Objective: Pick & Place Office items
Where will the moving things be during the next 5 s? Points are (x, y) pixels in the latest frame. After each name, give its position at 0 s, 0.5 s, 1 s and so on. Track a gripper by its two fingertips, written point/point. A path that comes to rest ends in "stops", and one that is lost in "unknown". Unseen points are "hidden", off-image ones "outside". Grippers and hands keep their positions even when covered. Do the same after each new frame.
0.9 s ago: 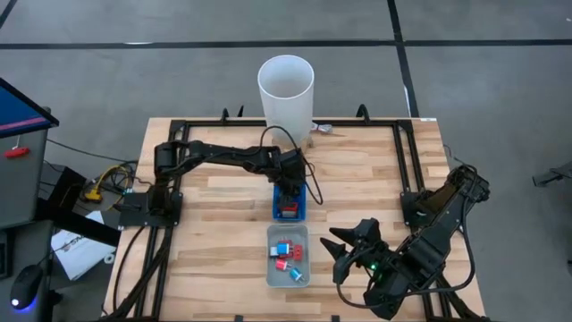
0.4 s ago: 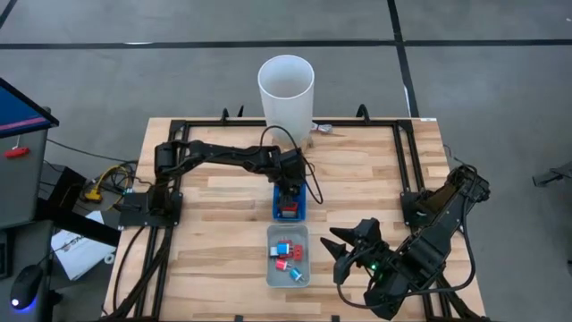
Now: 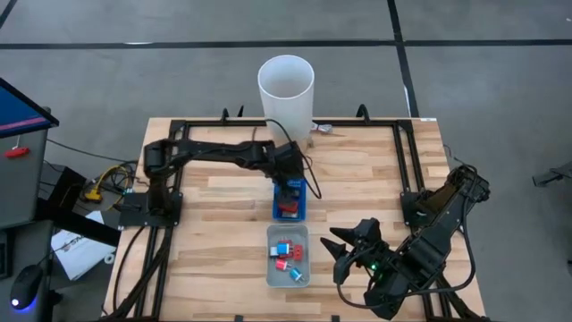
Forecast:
robot's left gripper: (295, 181)/(295, 194) (265, 168)/(268, 179) (258, 180)/(259, 190) (234, 182)/(233, 191) (226, 181)/(226, 190) (230, 184)/(230, 192) stops
robot's right gripper: (321, 238)/(329, 229) (324, 240)/(332, 231) (326, 237)/(335, 229) (327, 239)/(336, 230) (337, 224)/(345, 215) (319, 230)/(326, 219) (287, 199)/(290, 186) (327, 181)/(329, 170) (347, 192)/(346, 183) (359, 198)/(358, 187) (360, 200)/(359, 190)

